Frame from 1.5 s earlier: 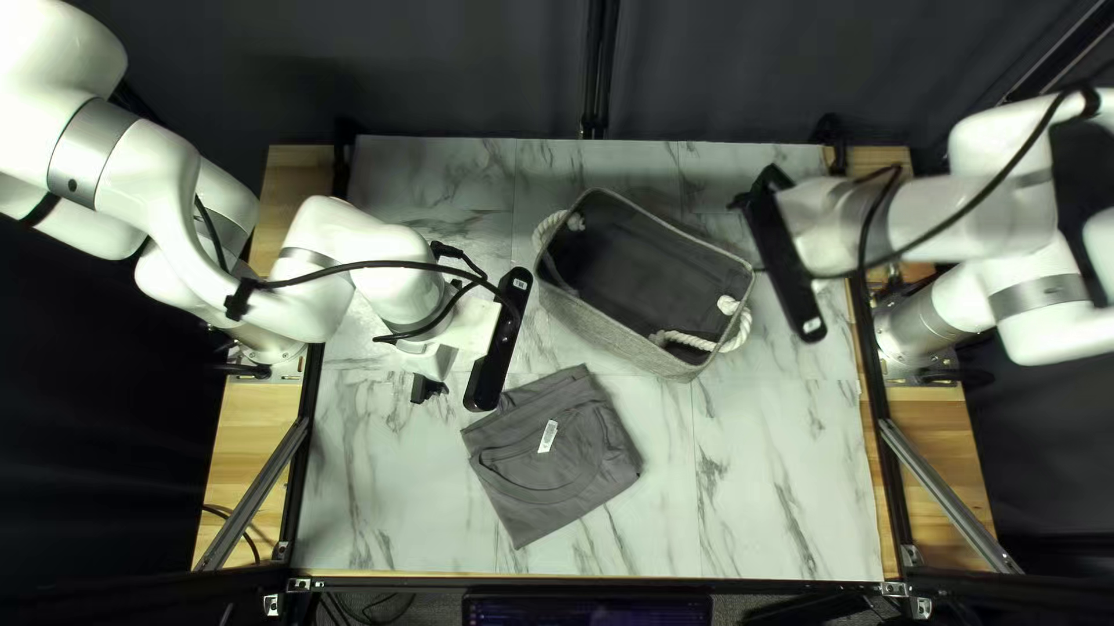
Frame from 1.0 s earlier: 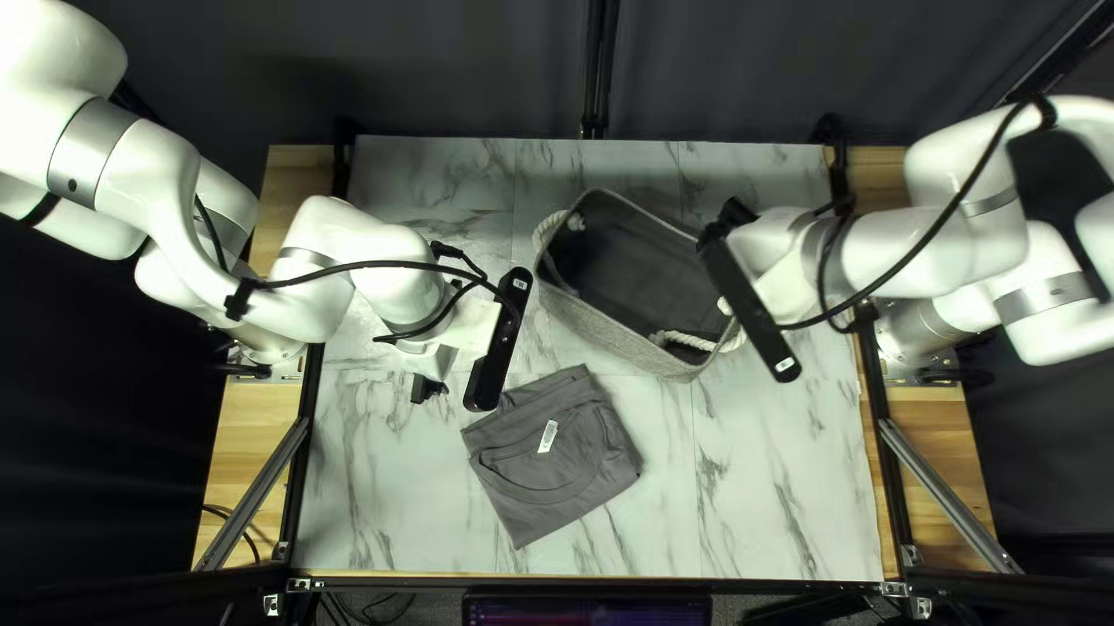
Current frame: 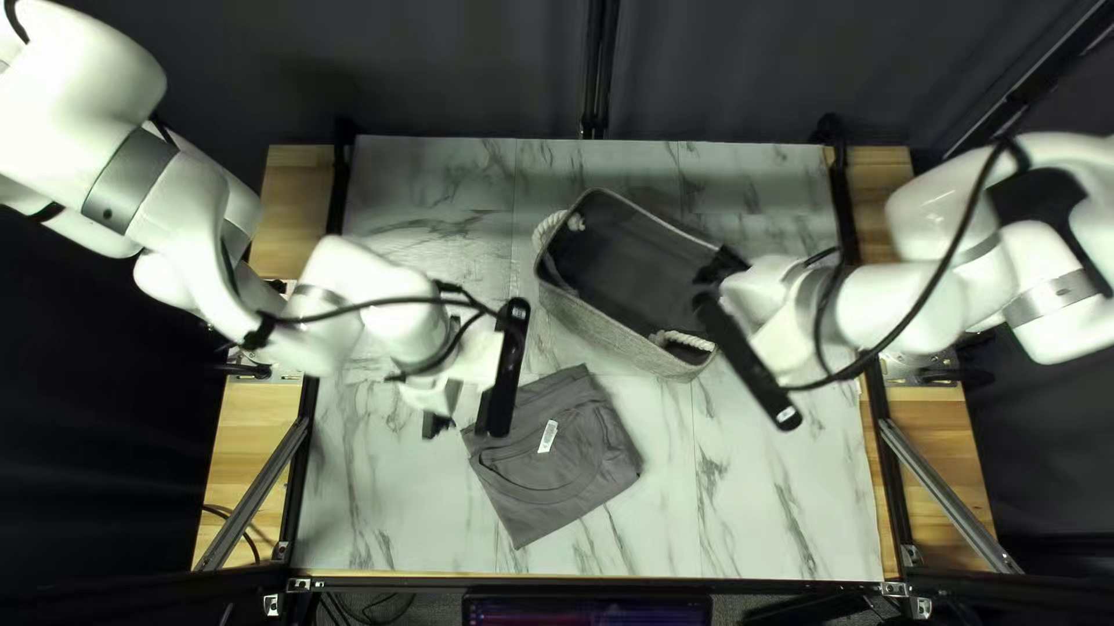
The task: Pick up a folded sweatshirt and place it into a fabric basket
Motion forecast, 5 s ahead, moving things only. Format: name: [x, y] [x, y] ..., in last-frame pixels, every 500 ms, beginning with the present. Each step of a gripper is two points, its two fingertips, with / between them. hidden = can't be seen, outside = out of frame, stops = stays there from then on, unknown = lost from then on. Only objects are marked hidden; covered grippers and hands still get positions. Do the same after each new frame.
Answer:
left gripper: [454, 426]/[472, 356] [439, 448]/[462, 379] [424, 471]/[452, 401] [415, 486]/[444, 417] [426, 475]/[446, 405] [437, 464]/[447, 393] [442, 463]/[447, 391] [439, 464]/[446, 393] [444, 473]/[453, 402] [445, 478]/[454, 407] [454, 476]/[460, 407]
right gripper: [691, 285]/[729, 346] [650, 309]/[696, 363] [609, 332]/[662, 381] [576, 353]/[635, 396] [574, 364]/[635, 405] [573, 374]/[635, 413] [574, 383]/[643, 412] [574, 388]/[644, 412] [564, 393]/[635, 413] [554, 392]/[626, 406] [551, 391]/[624, 398]

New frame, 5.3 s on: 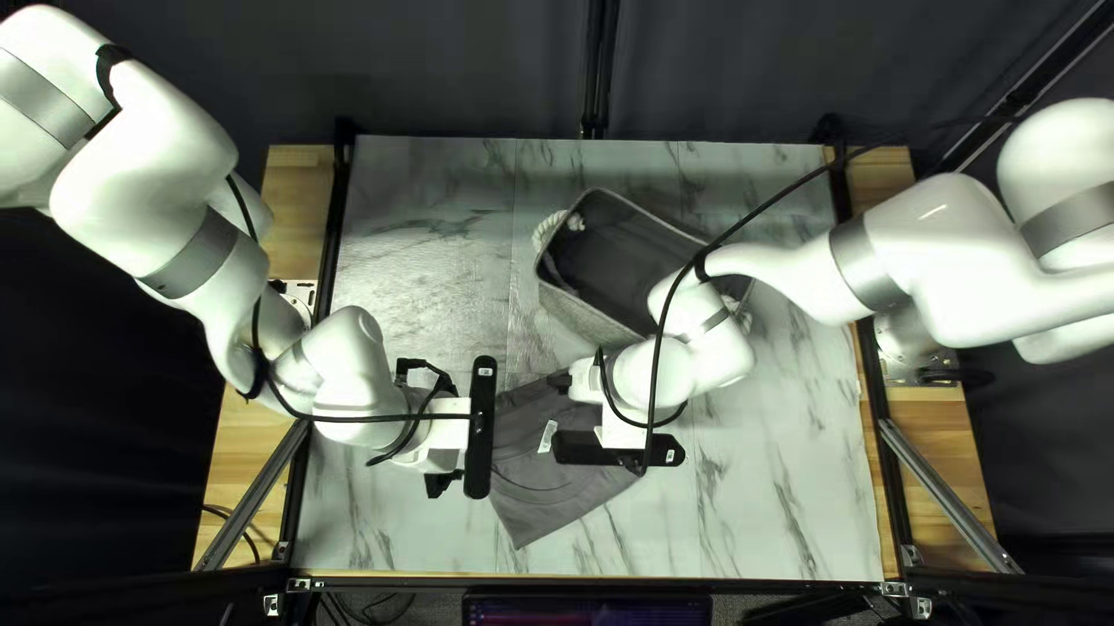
left gripper: [465, 476]/[470, 407] [454, 481]/[460, 413] [445, 485]/[451, 420] [444, 487]/[449, 423] [444, 487]/[447, 423] [440, 487]/[444, 424] [435, 489]/[439, 426] [432, 489]/[435, 425] [430, 489]/[433, 424] [452, 475]/[455, 411] [477, 463]/[489, 400]
right gripper: [550, 386]/[621, 393] [551, 384]/[619, 399] [550, 382]/[614, 404] [543, 380]/[605, 405] [543, 374]/[602, 398] [538, 374]/[596, 400] [538, 377]/[594, 402] [550, 389]/[576, 401] [560, 398]/[569, 402] [572, 402]/[581, 405] [576, 407]/[585, 410]

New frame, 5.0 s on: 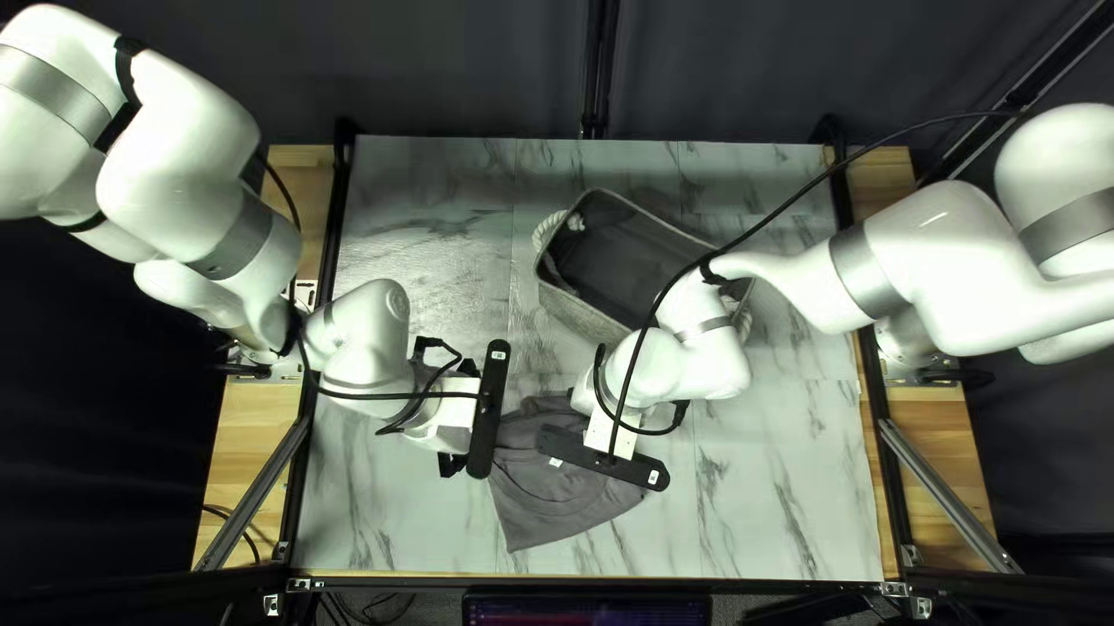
folded gray sweatshirt: [562, 468] [564, 468] [564, 468] [567, 465] [572, 462] [574, 461] [574, 461] [575, 461] [576, 461] [578, 456] [584, 446]
left gripper: [477, 463]/[489, 400] [485, 463]/[496, 403] [487, 461]/[498, 402] [491, 463]/[503, 404] [496, 465]/[509, 407] [498, 466]/[512, 409] [498, 466]/[512, 409] [504, 458]/[514, 417] [515, 444]/[518, 431] [520, 439]/[522, 430] [526, 427]/[527, 418]
right gripper: [576, 407]/[585, 410] [576, 409]/[585, 412] [576, 409]/[585, 412] [580, 406]/[588, 410] [586, 404]/[595, 408] [589, 403]/[598, 407] [588, 403]/[597, 407] [589, 403]/[598, 407] [590, 403]/[599, 407] [591, 399]/[600, 403] [594, 391]/[603, 395]

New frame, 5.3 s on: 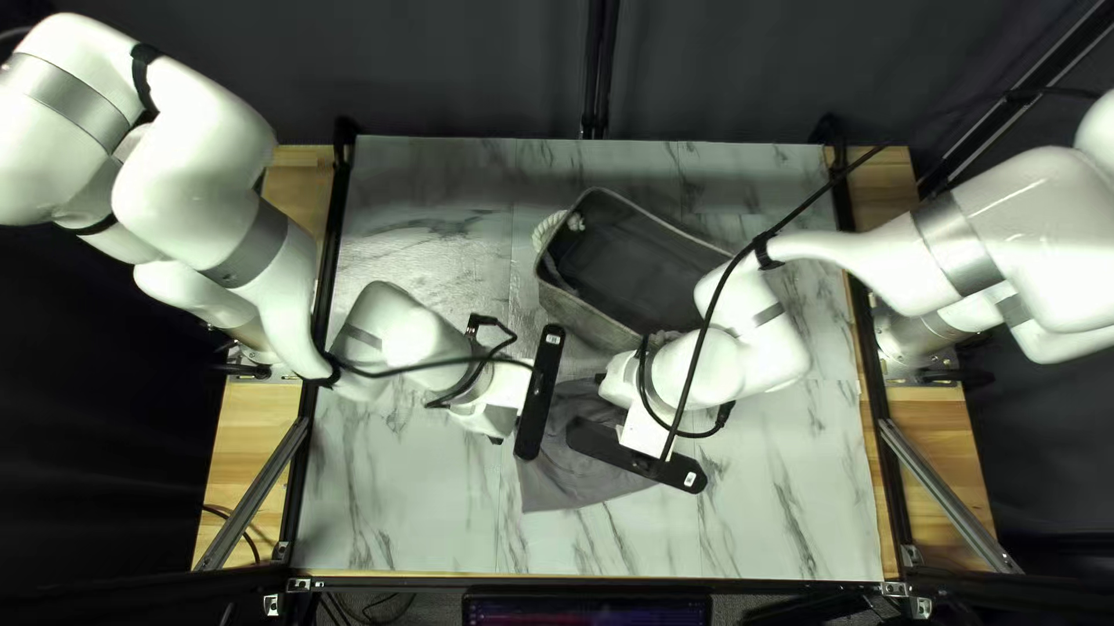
folded gray sweatshirt: [590, 436] [594, 412] [603, 378] [621, 335] [641, 291] [644, 255] [638, 258] [632, 273] [634, 287] stops
left gripper: [531, 412]/[533, 403] [528, 386]/[530, 377] [544, 340]/[547, 331] [567, 287]/[571, 279] [591, 233]/[595, 226] [595, 191]/[599, 184] [591, 197]/[595, 190] [584, 217]/[588, 210] [594, 241]/[597, 234] stops
right gripper: [599, 383]/[606, 388] [606, 369]/[614, 375] [627, 343]/[634, 348] [654, 293]/[661, 298] [683, 238]/[690, 244] [698, 202]/[705, 207] [690, 215]/[697, 220] [682, 243]/[689, 248] [681, 269]/[688, 274] [679, 275]/[688, 283] [671, 262]/[694, 292]

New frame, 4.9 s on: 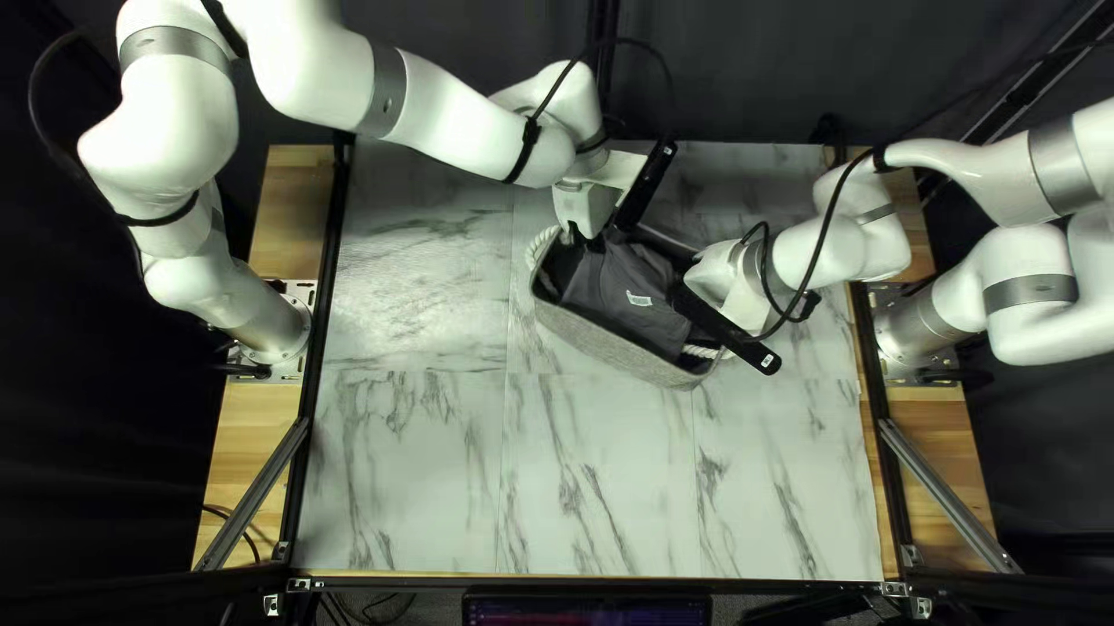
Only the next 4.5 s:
left gripper: [592, 247]/[595, 240] [593, 247]/[597, 240] [588, 249]/[601, 230] [582, 252]/[605, 220] [576, 254]/[609, 210] [508, 267]/[547, 224] [431, 310]/[470, 264] [420, 315]/[451, 263] stops
right gripper: [670, 264]/[691, 290] [678, 248]/[711, 297] [697, 232]/[729, 282] [716, 216]/[748, 268] [735, 200]/[766, 254] [746, 154]/[773, 218] [752, 115]/[775, 183] [765, 108]/[787, 174] stops

